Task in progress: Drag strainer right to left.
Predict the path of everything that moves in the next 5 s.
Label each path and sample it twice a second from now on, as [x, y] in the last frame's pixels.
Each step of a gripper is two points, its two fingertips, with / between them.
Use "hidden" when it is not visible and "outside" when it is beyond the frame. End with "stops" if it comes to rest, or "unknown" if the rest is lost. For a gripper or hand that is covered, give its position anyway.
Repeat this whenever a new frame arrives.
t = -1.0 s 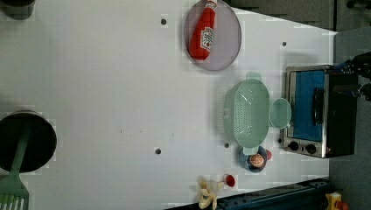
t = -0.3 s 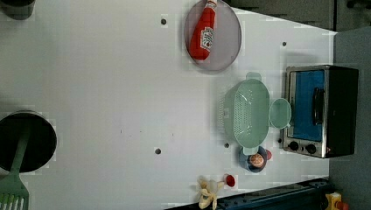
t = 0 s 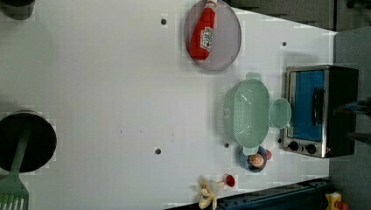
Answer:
green strainer: [246, 114] [246, 114] [246, 114] [246, 114] [239, 113] [226, 110] [210, 115] [193, 117] [184, 114] [162, 114] [151, 116]
black gripper: [335, 110]/[347, 136] [264, 112]/[275, 136] [250, 97]/[255, 122] [236, 102]/[239, 126] [228, 102]/[229, 129] [213, 97]/[217, 126] [194, 99]/[197, 130] [172, 101]/[176, 131] [165, 96]/[169, 126] [140, 96]/[143, 127] [151, 97]/[158, 128]

